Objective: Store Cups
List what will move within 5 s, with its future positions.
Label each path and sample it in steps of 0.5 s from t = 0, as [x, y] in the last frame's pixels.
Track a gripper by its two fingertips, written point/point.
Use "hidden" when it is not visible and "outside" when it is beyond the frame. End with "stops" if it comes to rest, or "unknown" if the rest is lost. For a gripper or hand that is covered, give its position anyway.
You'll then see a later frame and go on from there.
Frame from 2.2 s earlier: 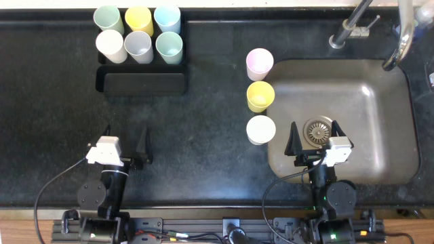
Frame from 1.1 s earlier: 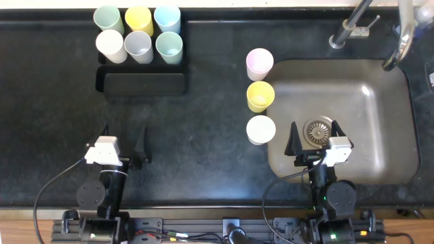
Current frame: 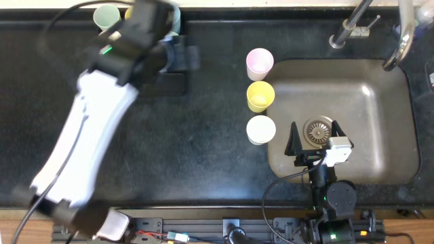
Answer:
pink cup: [260, 64] [260, 64] [260, 64] [260, 65] [254, 56] [241, 33] [163, 54] [101, 70] [106, 72] stops
robot's left gripper: [153, 52]/[191, 49] [205, 57]/[241, 53] [228, 61]/[259, 59] [236, 64]/[260, 62] [248, 61]/[248, 61] [224, 33]/[225, 33] [65, 53]/[65, 52] [84, 72]/[84, 72] [92, 75]/[92, 74] [90, 75]/[94, 73] [64, 74]/[98, 63]

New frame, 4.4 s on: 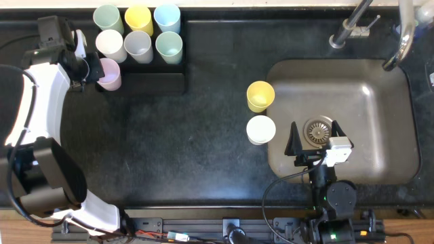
yellow cup: [260, 96] [260, 96] [260, 96] [260, 96] [260, 96] [242, 90] [159, 71] [130, 72] [131, 71] [134, 73] [135, 74]
robot's left gripper: [90, 74]/[94, 73] [73, 78]/[103, 68] [112, 52]/[152, 45] [217, 85]/[251, 85] [232, 94]/[258, 95] [244, 93]/[245, 93] [136, 52]/[137, 52] [127, 87]/[127, 87] [131, 85]/[131, 84] [133, 86]/[133, 86] [135, 94]/[135, 82]

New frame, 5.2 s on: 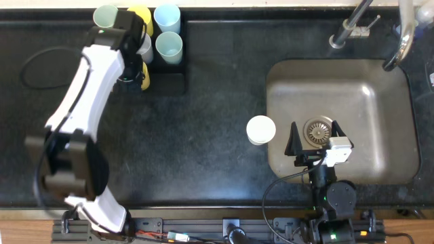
robot's left gripper: [131, 95]/[131, 77] [64, 19]/outside [69, 101]/[107, 95] [100, 118]/[135, 120] [113, 124]/[148, 129] stops
robot's right gripper: [296, 124]/[335, 122] [296, 124]/[335, 122] [296, 124]/[335, 122] [296, 124]/[335, 122] [296, 124]/[335, 122] [296, 124]/[335, 122] [296, 124]/[335, 122] [293, 131]/[330, 130] [284, 130]/[321, 128] [269, 129]/[302, 125] [270, 132]/[289, 129]

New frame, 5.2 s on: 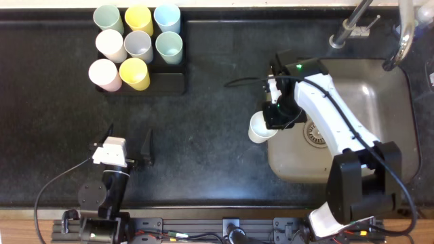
white cup: [263, 127] [239, 74] [165, 63] [169, 77] [170, 78] [173, 80] [170, 77] stops
robot's right gripper: [278, 128]/[278, 128] [256, 75]/[256, 75] [184, 65]/[184, 65] [185, 79]/[186, 78] [187, 78]/[188, 78] [189, 80]/[190, 80] [180, 78]/[196, 73] [225, 32]/[267, 24] [290, 87]/[332, 85] [297, 110]/[338, 106] [292, 121]/[333, 117]

